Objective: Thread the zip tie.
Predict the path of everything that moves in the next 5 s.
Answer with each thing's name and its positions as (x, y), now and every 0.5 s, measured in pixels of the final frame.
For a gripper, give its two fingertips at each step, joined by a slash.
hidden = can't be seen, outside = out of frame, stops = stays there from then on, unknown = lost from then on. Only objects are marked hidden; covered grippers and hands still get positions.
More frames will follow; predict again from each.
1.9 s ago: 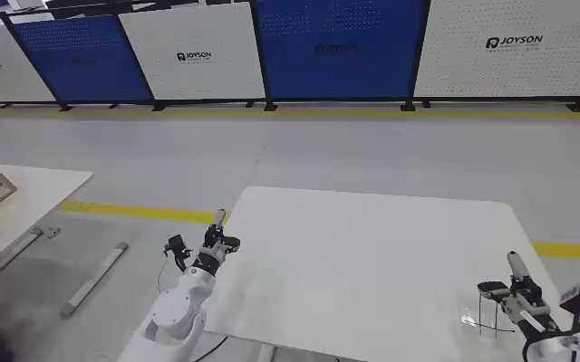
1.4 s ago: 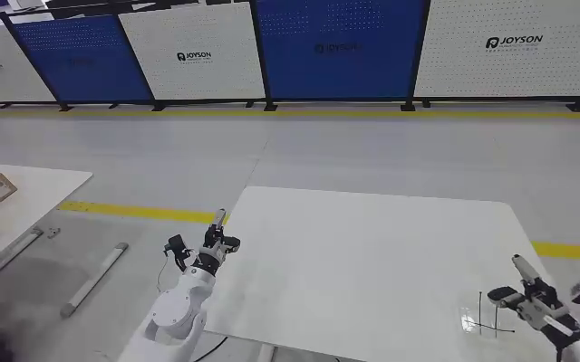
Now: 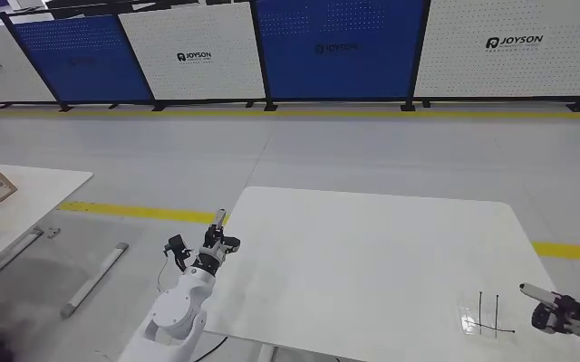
robot's right gripper: (522, 286)/(532, 314) (513, 292)/(529, 314) (496, 308)/(532, 326) (499, 304)/(535, 326) (492, 316)/(528, 342) (496, 310)/(528, 348) (503, 302)/(535, 343) (503, 303)/(535, 341) (507, 321)/(517, 333) (505, 322)/(516, 333) (511, 327)/(511, 328)

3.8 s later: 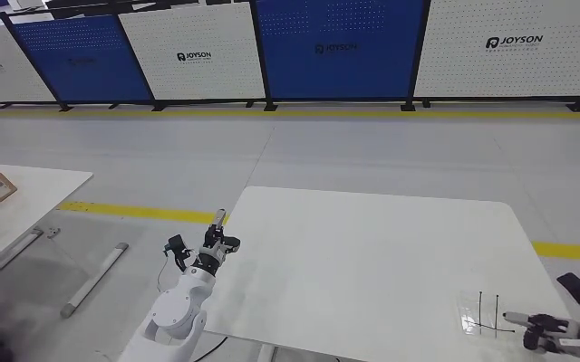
black zip tie: (491, 328) (491, 327) (492, 326) (492, 326) (499, 316) (509, 315) (516, 314) (503, 308) (496, 305) (493, 302) (487, 297)
robot's right gripper: (503, 313)/(527, 339) (505, 321)/(518, 335) (506, 324)/(514, 332) (513, 325)/(513, 325) (523, 317)/(523, 318) (524, 315)/(525, 316) (542, 318)/(542, 318) (532, 308)/(532, 308) (520, 306)/(520, 307) (515, 302)/(515, 302) (515, 302)/(516, 302)

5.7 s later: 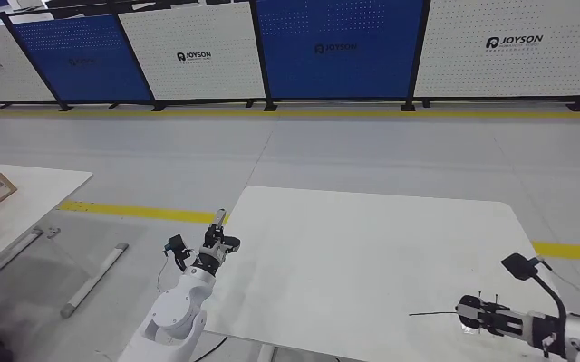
black zip tie: (435, 313) (426, 298) (416, 282) (412, 264) (405, 264) (392, 256) (385, 250) (380, 246) (379, 246) (378, 245) (370, 245)
robot's left gripper: (233, 238)/(222, 208) (233, 238)/(222, 208) (233, 238)/(222, 208) (233, 238)/(222, 208) (233, 238)/(222, 208) (233, 238)/(222, 208) (233, 238)/(222, 208) (233, 238)/(222, 208) (258, 249)/(252, 210) (274, 264)/(270, 224) (302, 302)/(296, 252)
robot's right gripper: (455, 309)/(455, 309) (450, 295)/(451, 295) (432, 273)/(432, 273) (435, 260)/(435, 260) (420, 259)/(420, 259) (409, 247)/(410, 247) (398, 247)/(399, 247) (390, 242)/(390, 241) (390, 242)/(390, 241) (388, 241)/(388, 241) (372, 242)/(372, 241)

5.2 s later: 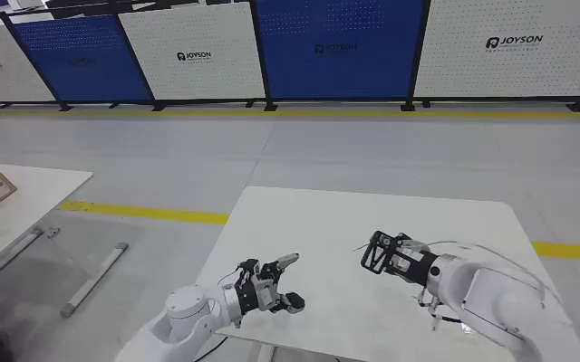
black zip tie: (367, 245) (344, 256) (340, 257) (340, 257) (340, 257) (339, 257) (339, 257) (338, 258) (332, 260) stops
robot's left gripper: (302, 302)/(296, 251) (319, 298)/(304, 241) (332, 300)/(315, 241) (341, 288)/(321, 230) (343, 280)/(323, 229) (339, 254)/(338, 252) (341, 256)/(340, 252) (341, 256)/(340, 256) (328, 253)/(328, 252) stops
robot's right gripper: (371, 242)/(372, 242) (348, 253)/(348, 252) (342, 254)/(343, 254) (342, 254)/(343, 254) (342, 254)/(343, 254) (342, 254)/(343, 254) (342, 254)/(343, 254) (340, 259)/(341, 253) (361, 286)/(391, 234) (360, 298)/(389, 249) (366, 269)/(378, 261)

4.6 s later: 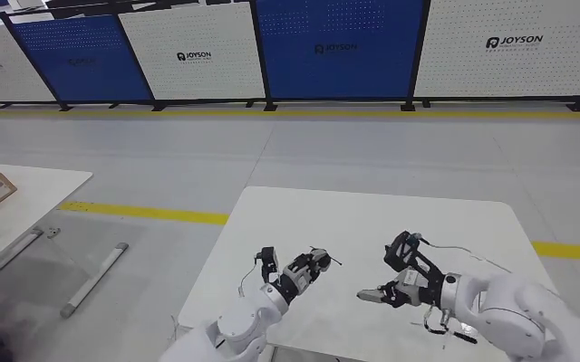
black zip tie: (326, 255) (330, 257) (334, 259) (334, 259) (335, 258) (337, 260) (338, 262) (337, 266) stops
robot's left gripper: (325, 249)/(325, 249) (331, 254)/(331, 253) (331, 252)/(331, 252) (335, 254)/(335, 254) (335, 252)/(335, 252) (335, 252)/(335, 252) (336, 261)/(337, 248) (331, 272)/(335, 251) (333, 268)/(331, 246) (333, 268)/(333, 250) (338, 264)/(339, 256)
robot's right gripper: (358, 297)/(385, 252) (366, 268)/(377, 262) (366, 265)/(376, 269) (362, 261)/(367, 275) (355, 261)/(358, 276) (347, 268)/(348, 268) (349, 269)/(349, 269) (351, 275)/(351, 275) stops

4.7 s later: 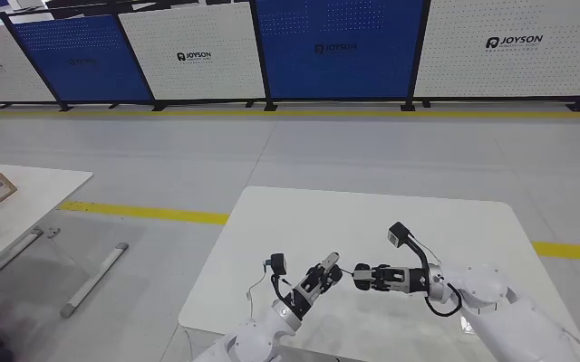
black zip tie: (337, 268) (337, 268) (337, 267) (336, 266) (334, 264) (330, 262) (319, 255) (308, 246) (307, 241) (302, 244) (303, 256)
robot's left gripper: (335, 266)/(336, 252) (339, 265)/(340, 260) (338, 264)/(338, 261) (340, 264)/(340, 264) (334, 262)/(335, 262) (336, 261)/(336, 260) (322, 242)/(322, 242) (311, 244)/(311, 244) (296, 220)/(296, 220) (299, 235)/(299, 234) (305, 256)/(305, 256)
robot's right gripper: (351, 275)/(351, 275) (351, 275)/(351, 275) (351, 275)/(351, 275) (350, 275)/(350, 275) (380, 265)/(375, 276) (387, 265)/(380, 278) stops

